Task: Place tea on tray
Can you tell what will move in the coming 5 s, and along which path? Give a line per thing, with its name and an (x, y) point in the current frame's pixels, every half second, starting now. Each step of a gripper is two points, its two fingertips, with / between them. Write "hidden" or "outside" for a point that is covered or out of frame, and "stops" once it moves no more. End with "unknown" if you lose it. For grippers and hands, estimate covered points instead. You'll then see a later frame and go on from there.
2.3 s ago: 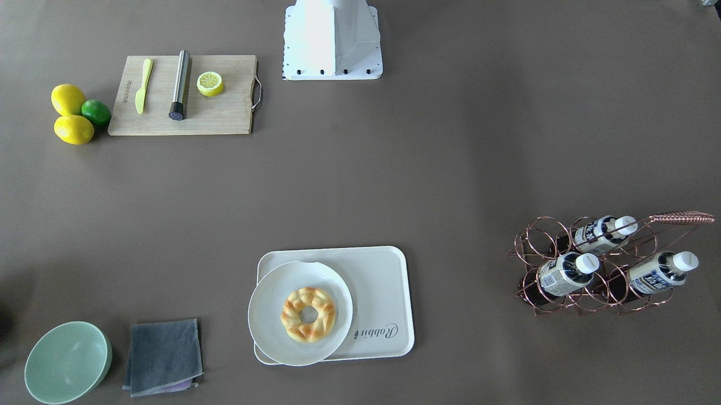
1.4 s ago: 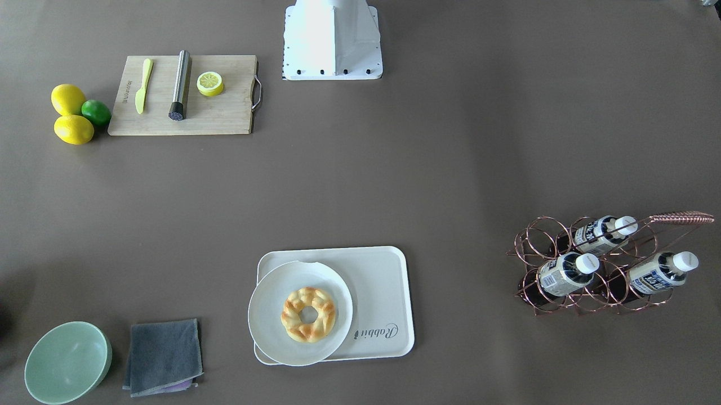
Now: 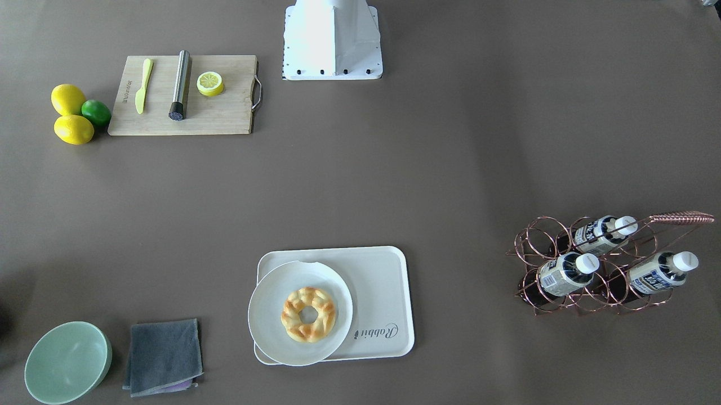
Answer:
tea bottle with white cap: (595, 236) (595, 236) (595, 236) (595, 236) (595, 236) (595, 236) (595, 236) (595, 236) (614, 215) (633, 193) (590, 173)
robot's left gripper: outside outside outside/(698, 136) (678, 169)/(635, 170) (664, 197)/(620, 200) (653, 216)/(608, 220) (647, 221)/(605, 224) (632, 225)/(616, 226) (662, 200)/(645, 202) (701, 138)/(681, 140) (586, 129)/(568, 130)

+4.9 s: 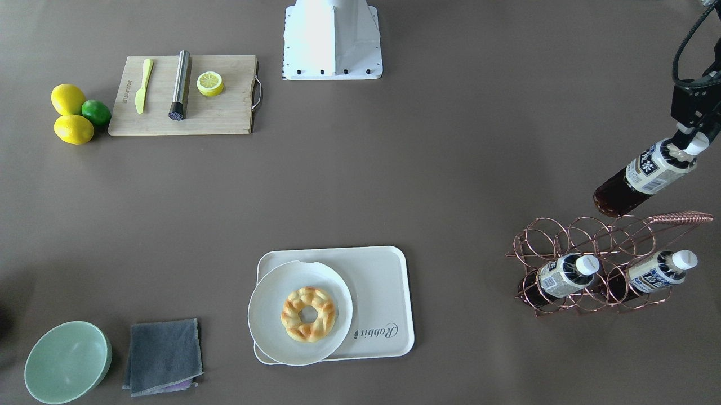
tea bottle with white cap: (647, 178) (447, 160) (378, 154) (348, 149) (340, 144) stops
robot's left gripper: (633, 132)/(614, 134) (469, 129)/(451, 130) (384, 129)/(366, 129) (353, 123)/(336, 123) (344, 118)/(328, 118) (348, 121)/(331, 120) (362, 109)/(319, 107) (425, 107)/(376, 102) (504, 125)/(453, 118) (572, 150)/(519, 141) (591, 153)/(538, 141)
robot's right gripper: outside outside outside outside outside outside outside (26, 133)/outside (260, 100)/(215, 106) (354, 98)/(307, 100) (361, 124)/(323, 123)

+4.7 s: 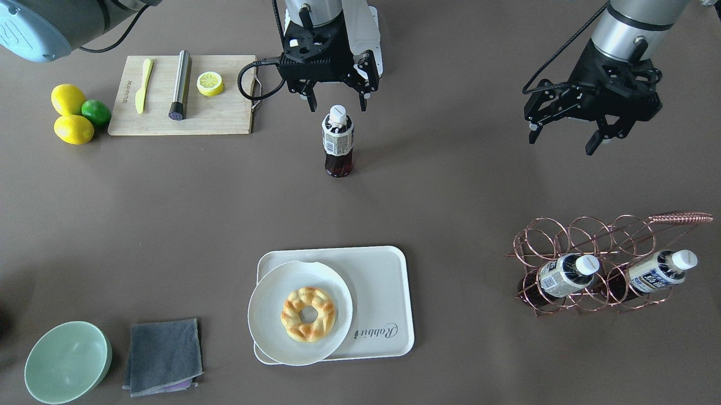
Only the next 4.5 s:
tea bottle with white cap: (338, 143) (341, 144) (344, 145) (355, 167) (379, 236) (389, 288) (390, 295) stops
robot's left gripper: (587, 152)/(535, 142) (590, 153)/(538, 141) (589, 153)/(536, 141) (589, 151)/(537, 140) (589, 150)/(537, 139) (589, 150)/(537, 138) (601, 146)/(549, 135) outside/(672, 123) outside outside
robot's right gripper: (363, 112)/(318, 113) (359, 125)/(324, 125) (351, 126)/(332, 127) (380, 179)/(361, 178) (395, 269)/(374, 267) (405, 282)/(367, 277) (404, 274)/(346, 271) (234, 250)/(173, 257) outside outside

